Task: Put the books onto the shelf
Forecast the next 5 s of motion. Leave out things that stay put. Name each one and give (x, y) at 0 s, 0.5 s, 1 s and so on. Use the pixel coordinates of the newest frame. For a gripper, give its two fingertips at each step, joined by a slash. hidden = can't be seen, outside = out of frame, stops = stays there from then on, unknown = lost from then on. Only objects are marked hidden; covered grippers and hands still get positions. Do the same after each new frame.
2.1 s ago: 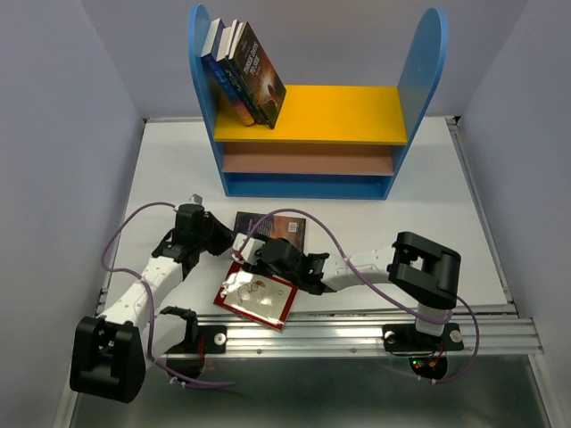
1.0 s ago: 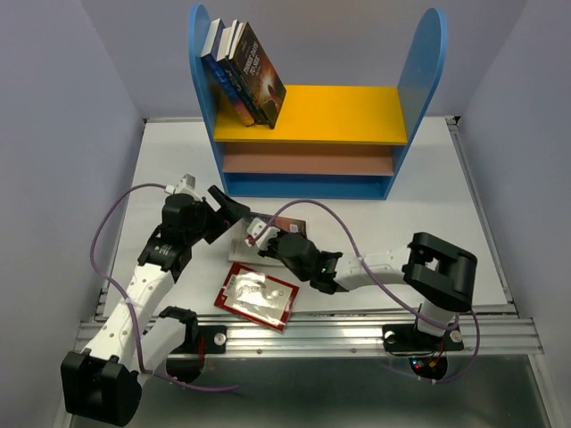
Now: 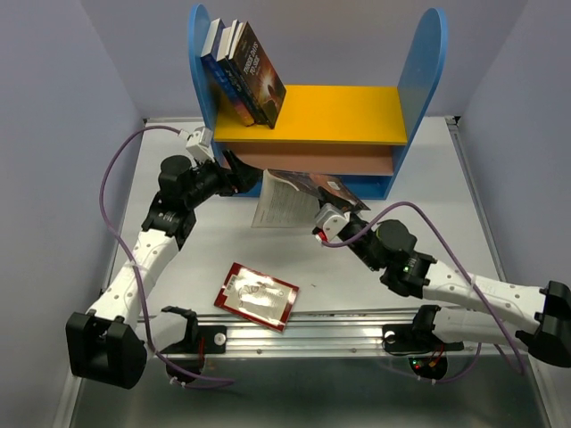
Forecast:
dark book, A Tale of Two Cities: (303, 196) (308, 193) (310, 191) (311, 190) (300, 193) (278, 214) (284, 213) (299, 197) (311, 184) (318, 174) (315, 172)
robot's left gripper: (243, 173)/(264, 171) (237, 159)/(259, 188) (242, 150)/(256, 181) (230, 150)/(241, 182) (235, 160)/(243, 194) (258, 177)/(260, 213) (272, 186)/(271, 212) (282, 186)/(281, 194) (299, 172)/(300, 179) (299, 178)/(302, 185) (293, 180)/(297, 186)
robot's right gripper: (315, 188)/(315, 188) (321, 171)/(321, 171) (324, 166)/(325, 165) (327, 166)/(328, 166) (328, 165)/(328, 165) (296, 187)/(296, 186) (297, 179)/(298, 178) (304, 172)/(304, 171) (311, 162)/(328, 150) (336, 148)/(375, 136) (402, 139)/(446, 140)

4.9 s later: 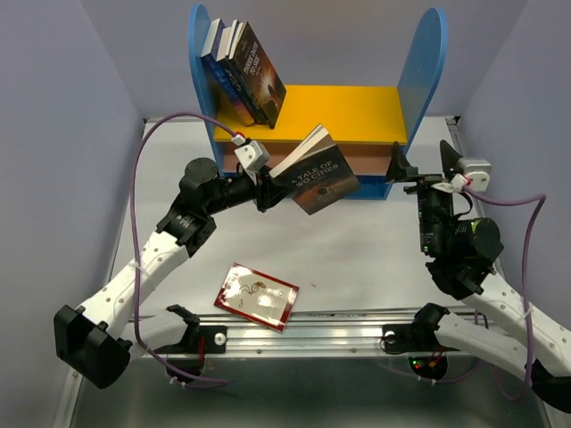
dark book, A Tale of Two Cities: (314, 171) (319, 173) (328, 126) (327, 80) (308, 72) (285, 70) (275, 70) (270, 71) (267, 74) stops
robot's left gripper: (294, 179)/(298, 185) (306, 156)/(311, 163) (315, 111)/(321, 117) (318, 68)/(326, 72) (295, 66)/(303, 67) (273, 69)/(281, 68) (260, 70)/(268, 68) (255, 71)/(263, 69) (244, 74)/(269, 67) (218, 76)/(252, 60) (202, 107)/(238, 89)
robot's right gripper: (392, 139)/(437, 137) (407, 159)/(447, 166) (404, 173)/(442, 180) (401, 174)/(440, 180) (399, 176)/(439, 180) (396, 176)/(436, 179) (395, 178)/(435, 180) (395, 178)/(435, 180) (393, 178)/(433, 180) (389, 179)/(429, 179) (326, 204)/(356, 187)

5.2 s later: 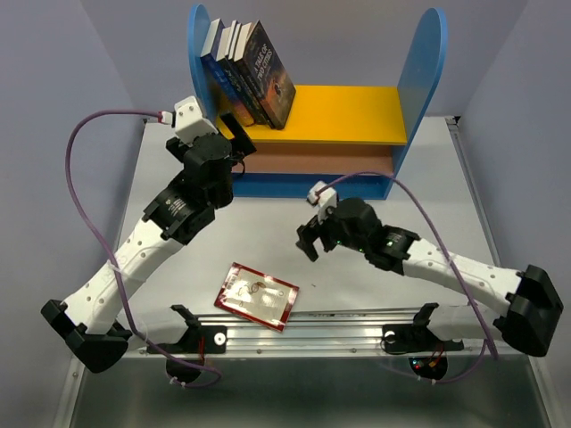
red-bordered book: (256, 297) (256, 296) (259, 287) (283, 264) (293, 258) (294, 258) (294, 258) (298, 258) (302, 258) stops
robot's left gripper: (206, 143)/(240, 127) (189, 192)/(220, 176) (187, 193)/(216, 176) (197, 189)/(227, 174) (241, 199)/(270, 194) (270, 214)/(297, 214) (277, 219)/(303, 221) (267, 238)/(292, 238) (265, 268)/(292, 266) (269, 244)/(294, 242) (288, 245)/(288, 245)
robot's right gripper: (295, 245)/(315, 222) (252, 318)/(260, 286) (251, 309)/(261, 279) (277, 281)/(290, 255) (299, 270)/(318, 248) (313, 312)/(331, 297) (304, 305)/(324, 295) (305, 258)/(330, 257) (300, 212)/(324, 209) (322, 237)/(346, 242) (313, 247)/(333, 258)

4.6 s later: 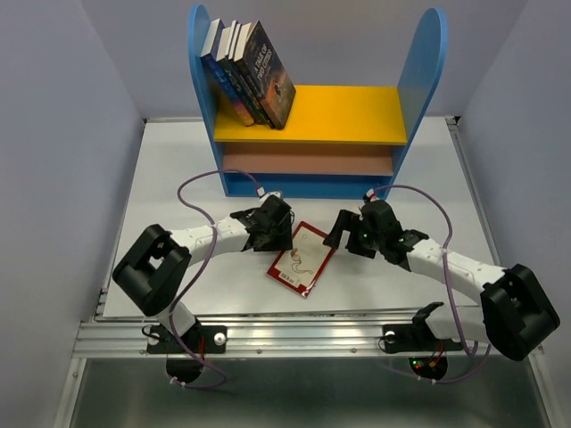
red-bordered book: (303, 259) (306, 257) (307, 251) (308, 245) (313, 233) (321, 212) (323, 203) (325, 196) (323, 192) (321, 185) (318, 136)
robot's left gripper: (271, 247)/(290, 246) (288, 245)/(288, 245) (289, 246)/(289, 246) (290, 250)/(290, 250) (283, 248)/(292, 247) (285, 199)/(313, 194) (299, 183)/(328, 178) (305, 188)/(335, 180) (318, 185)/(322, 184) (316, 185)/(321, 184) (317, 158)/(322, 159)
robot's right gripper: (322, 242)/(346, 249) (311, 245)/(330, 257) (303, 227)/(315, 240) (308, 230)/(317, 236) (315, 231)/(318, 231) (324, 207)/(327, 205) (322, 205)/(325, 202) (324, 200)/(328, 197) (320, 206)/(323, 203) (305, 220)/(333, 199) (329, 255)/(354, 238)

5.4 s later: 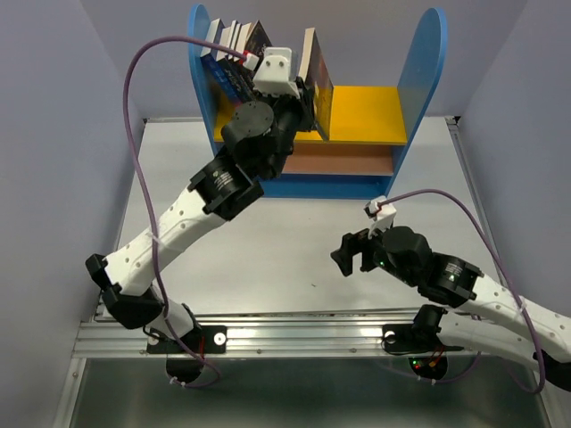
red-bordered book: (316, 84) (301, 75) (290, 74) (286, 74) (282, 78) (279, 83) stops
robot's left gripper: (306, 85)/(312, 86) (297, 75)/(302, 75) (278, 64)/(283, 64) (271, 64)/(276, 63) (268, 67)/(273, 67) (261, 72)/(266, 71) (257, 71)/(270, 69) (255, 72)/(284, 69) (225, 67)/(262, 60) (288, 104)/(324, 112) (326, 120)/(337, 123)
robot's right gripper: (331, 252)/(359, 239) (331, 227)/(361, 219) (331, 224)/(359, 217) (331, 219)/(359, 213) (330, 219)/(358, 214) (330, 220)/(358, 214) (330, 220)/(358, 214) (329, 221)/(357, 214) (326, 223)/(353, 216) (332, 219)/(359, 212) (341, 216)/(370, 211)

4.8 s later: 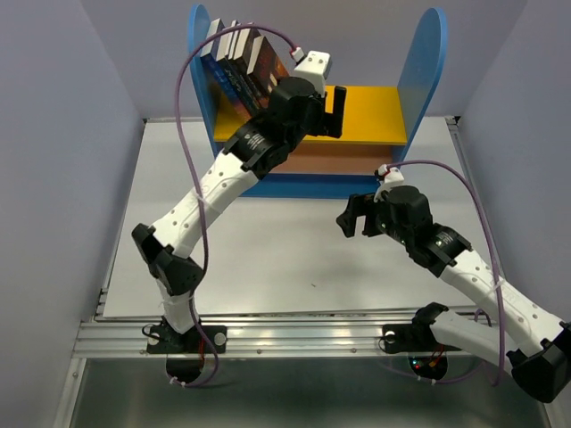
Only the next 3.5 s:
robot's left gripper: (307, 107)/(341, 115) (323, 127)/(323, 127) (297, 114)/(297, 114) (293, 113)/(293, 113) (291, 111)/(296, 112) (271, 98)/(309, 102) (209, 183)/(242, 172) (202, 207)/(232, 192)
robot's right gripper: (338, 218)/(366, 212) (343, 216)/(373, 212) (344, 216)/(374, 212) (343, 217)/(373, 213) (344, 216)/(373, 213) (352, 210)/(383, 210) (386, 214)/(417, 221) (393, 217)/(424, 228)

